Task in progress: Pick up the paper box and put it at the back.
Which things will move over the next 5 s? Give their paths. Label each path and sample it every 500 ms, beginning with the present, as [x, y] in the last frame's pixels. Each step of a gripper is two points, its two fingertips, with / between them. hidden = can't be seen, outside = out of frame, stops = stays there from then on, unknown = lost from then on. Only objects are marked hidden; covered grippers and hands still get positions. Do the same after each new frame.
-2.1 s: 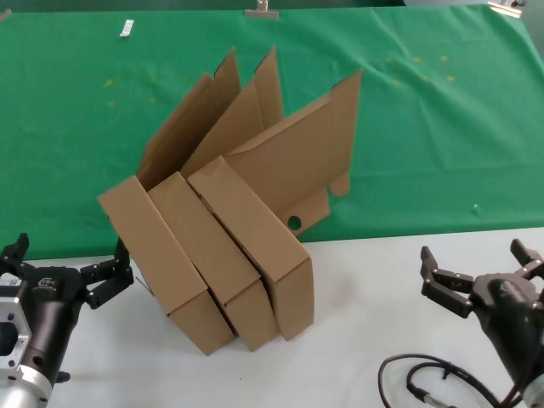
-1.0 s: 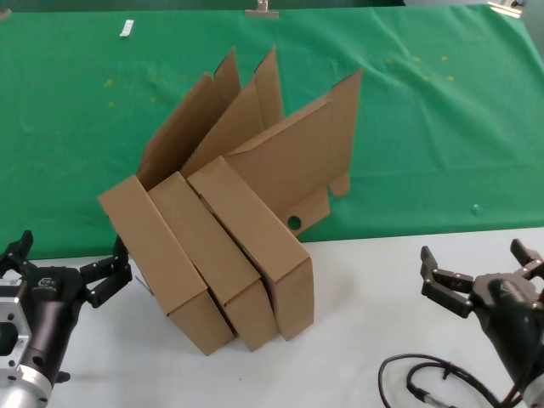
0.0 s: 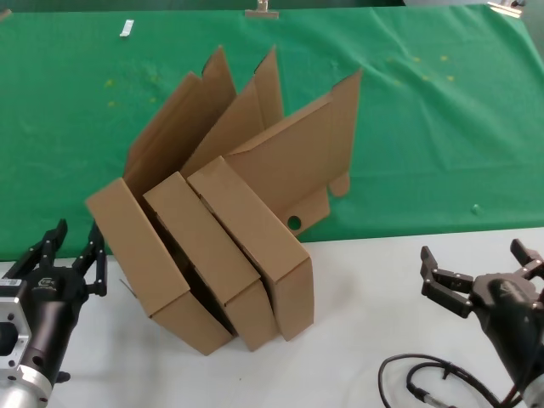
open brown cardboard box: [277, 201] [277, 201] [277, 201] [277, 201] [277, 201] [277, 201] [277, 201] [277, 201] [279, 199] [311, 200] [388, 173]
robot's left gripper: [73, 244]/[109, 245] [85, 242]/[98, 243] [87, 242]/[96, 242] [80, 243]/[102, 243] [63, 246]/[116, 247] [45, 251]/[128, 254] [40, 253]/[131, 256] stops
robot's right gripper: [424, 256]/[514, 246] [424, 256]/[514, 246] [424, 256]/[514, 246] [441, 262]/[528, 237] [438, 304]/[506, 253] [364, 328]/[401, 262] [323, 344]/[343, 276] [303, 343]/[314, 282] [290, 324]/[296, 288] [299, 322]/[302, 304] [328, 280]/[329, 274]

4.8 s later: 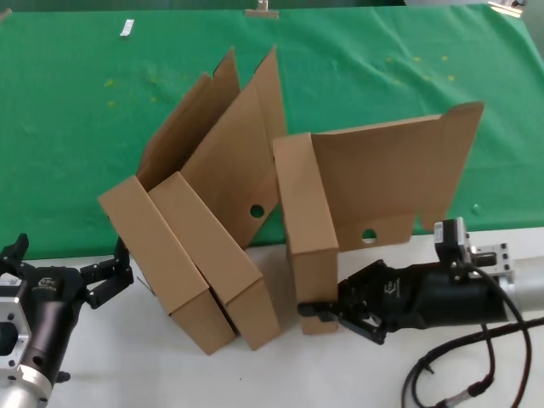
open brown cardboard box: [354, 205] [437, 126] [520, 48] [498, 89] [490, 98] [477, 101] [470, 104] stops
robot's right gripper: [308, 314]/[309, 305] [414, 185]/[417, 179] [534, 128]/[536, 123] [508, 178]/[509, 173] [497, 194]/[497, 188] [484, 204]/[486, 190] [472, 219]/[480, 181] [472, 208]/[511, 154] [430, 255]/[497, 236] [407, 262]/[477, 244] [395, 258]/[468, 239]

